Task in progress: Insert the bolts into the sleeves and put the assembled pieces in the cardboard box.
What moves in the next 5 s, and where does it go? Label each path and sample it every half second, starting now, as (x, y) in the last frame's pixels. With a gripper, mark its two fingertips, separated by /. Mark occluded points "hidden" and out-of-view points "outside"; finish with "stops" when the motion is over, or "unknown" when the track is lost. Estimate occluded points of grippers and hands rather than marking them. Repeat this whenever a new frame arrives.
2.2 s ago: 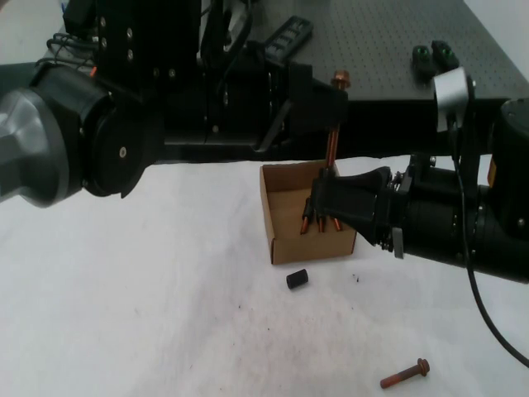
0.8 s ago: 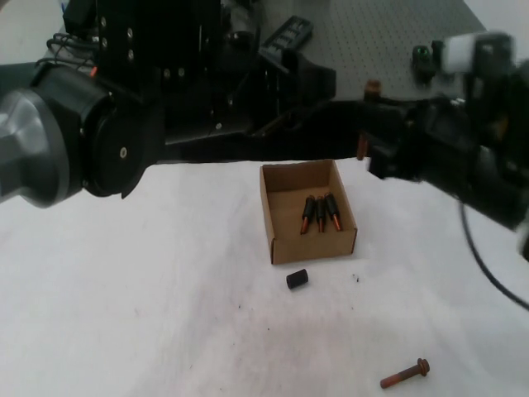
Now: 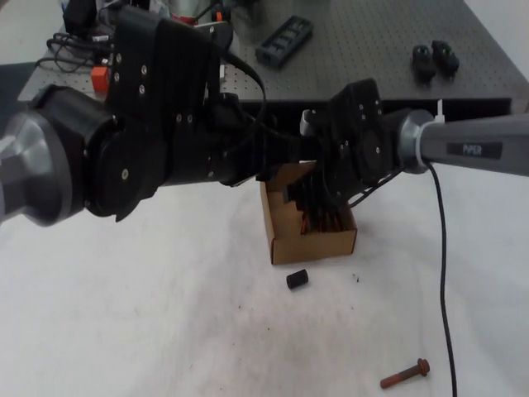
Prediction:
rusty flanged bolt: (303, 211) (275, 227) (280, 227) (288, 226) (287, 225) (286, 225) hidden hidden hidden (286, 225) (286, 225)
black sleeve: hidden (274, 222) (279, 222) (288, 221) (287, 221) (286, 221) hidden hidden hidden (286, 221) (286, 221)
left gripper: (299, 150)/(288, 145) (299, 151)/(288, 146) (299, 152)/(288, 146) (280, 166)/(268, 159) (274, 175)/(262, 167) (272, 179)/(260, 171) (270, 186)/(258, 178) (269, 191)/(256, 183) (269, 192)/(256, 183) (277, 202)/(263, 190) (367, 304)/(346, 288)
right gripper: (301, 205)/(302, 195) (322, 146)/(325, 131) (350, 252)/(347, 232) (293, 270)/(297, 250) (291, 305)/(299, 272) (296, 315)/(303, 279) (294, 312)/(296, 277) (296, 305)/(293, 277) (300, 293)/(295, 277) (334, 270)/(329, 257) (463, 274)/(465, 265)

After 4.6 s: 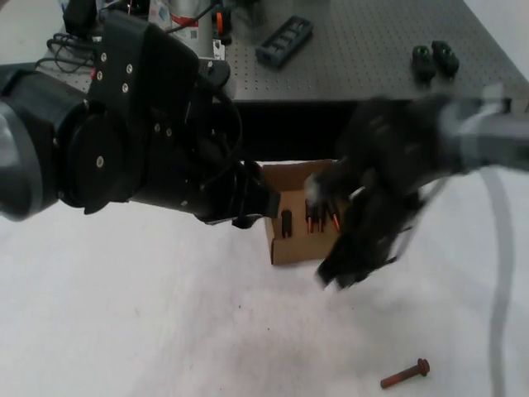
black sleeve: hidden hidden hidden hidden hidden (500, 246) (372, 227) (365, 176) (368, 148) (374, 129) (352, 133)
rusty flanged bolt: (406, 374) (406, 374) (406, 374) (406, 374) (387, 283) (365, 170) (370, 69) (374, 83) (376, 83) (375, 117) (350, 149)
left gripper: (279, 204)/(264, 192) (388, 329)/(366, 313) (410, 387)/(394, 361) (405, 381)/(399, 369) (391, 284)/(384, 275) (374, 164)/(364, 156) (384, 55)/(379, 50) (387, 69)/(382, 64) (390, 69)/(385, 64) (400, 65)/(385, 65) (348, 89)/(328, 89)
right gripper: (342, 265)/(338, 252) (493, 276)/(497, 269) (507, 295)/(510, 288) (508, 299)/(511, 292) (498, 281)/(502, 274) (487, 258)/(490, 251) (361, 241)/(365, 233) (351, 190)/(355, 184) (352, 162)/(355, 155) (357, 141)/(361, 135) (339, 142)/(342, 136)

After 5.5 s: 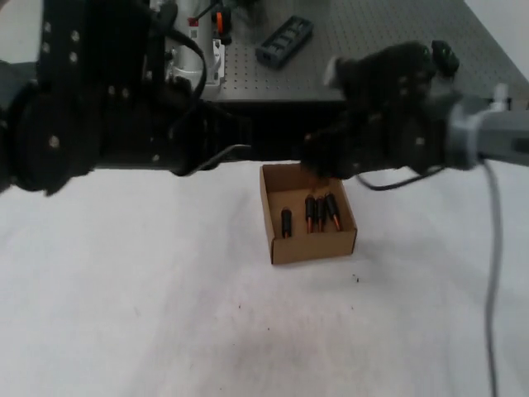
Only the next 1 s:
black sleeve: (312, 155) hidden (294, 212)
rusty flanged bolt: (312, 166) (299, 203) (297, 215)
left gripper: (250, 134)/(235, 131) (193, 240)/(177, 224) (130, 336)/(119, 299)
right gripper: (303, 158)/(306, 151) (294, 194)/(295, 185) (303, 174)/(305, 163)

